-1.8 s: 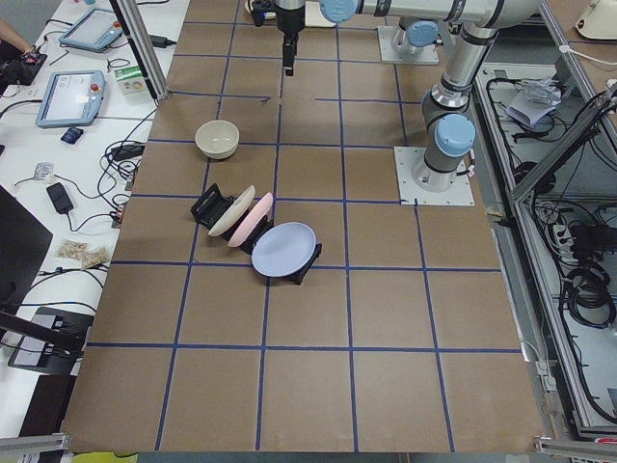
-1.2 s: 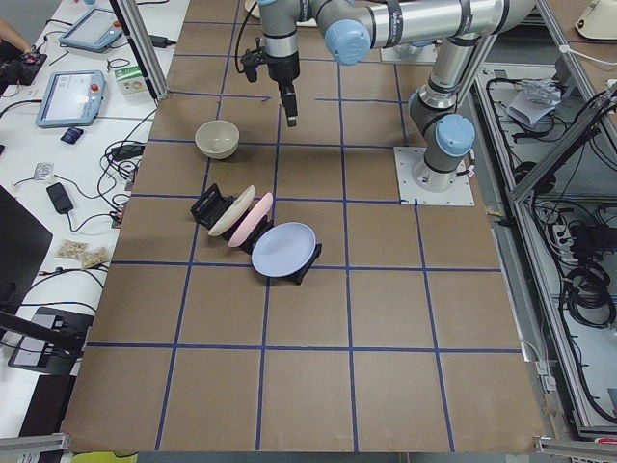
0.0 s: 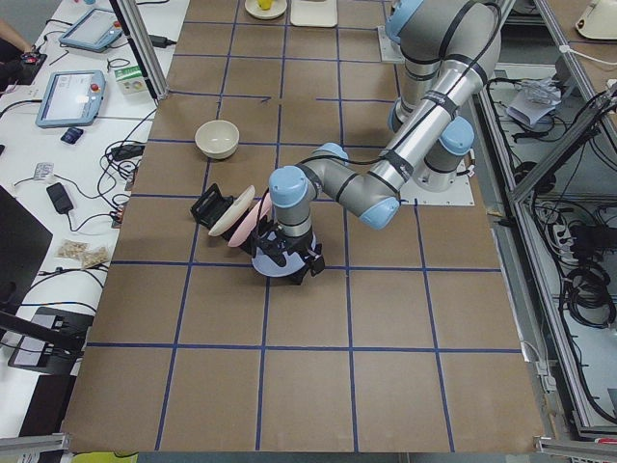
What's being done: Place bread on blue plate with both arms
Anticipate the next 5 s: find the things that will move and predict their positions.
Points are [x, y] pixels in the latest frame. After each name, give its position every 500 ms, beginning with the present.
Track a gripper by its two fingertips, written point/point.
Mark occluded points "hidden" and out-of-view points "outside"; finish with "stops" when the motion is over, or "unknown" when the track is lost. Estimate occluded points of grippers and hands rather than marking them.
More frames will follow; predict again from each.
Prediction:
blue plate: [283, 249] [283, 249] [283, 249] [283, 249] [282, 249] [282, 250] [283, 249] [300, 216] [317, 180] [297, 128] [289, 105]
right gripper: [314, 274]/[308, 268] [314, 272]/[306, 267] [313, 271]/[304, 267] [311, 270]/[304, 266] [309, 269]/[304, 266] [308, 268]/[305, 265] [313, 265]/[310, 263] [325, 232]/[322, 228] [337, 196]/[335, 192] [307, 149]/[307, 145] [295, 131]/[295, 127]

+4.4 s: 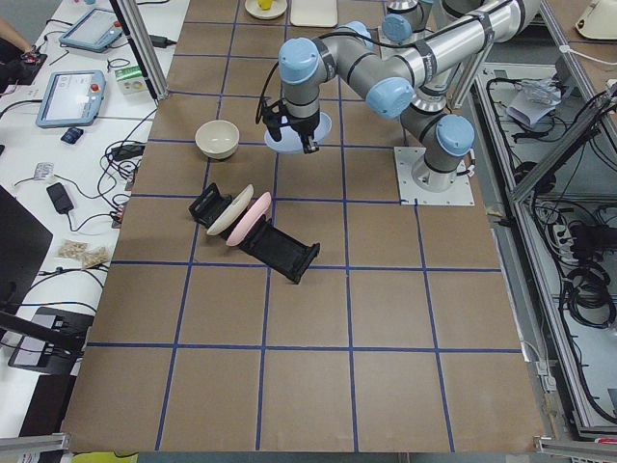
blue plate: [298, 132] [290, 109] [287, 96] [290, 98] stops
yellow ridged bread: hidden hidden hidden [283, 0] [283, 15] [281, 37] [280, 59] [284, 78] [288, 91] stops
right gripper: [309, 152]/[308, 149] [297, 134]/[297, 130] [290, 122]/[290, 118] [292, 122]/[292, 118] [290, 112]/[290, 108] [286, 99]/[286, 95] [281, 86]/[281, 81] [283, 78]/[283, 74] [287, 76]/[287, 72] stops
left gripper: outside outside outside outside outside outside [276, 70]/[278, 64] [280, 81]/[281, 74] [284, 95]/[284, 87] [284, 98]/[284, 90] [279, 85]/[279, 78]

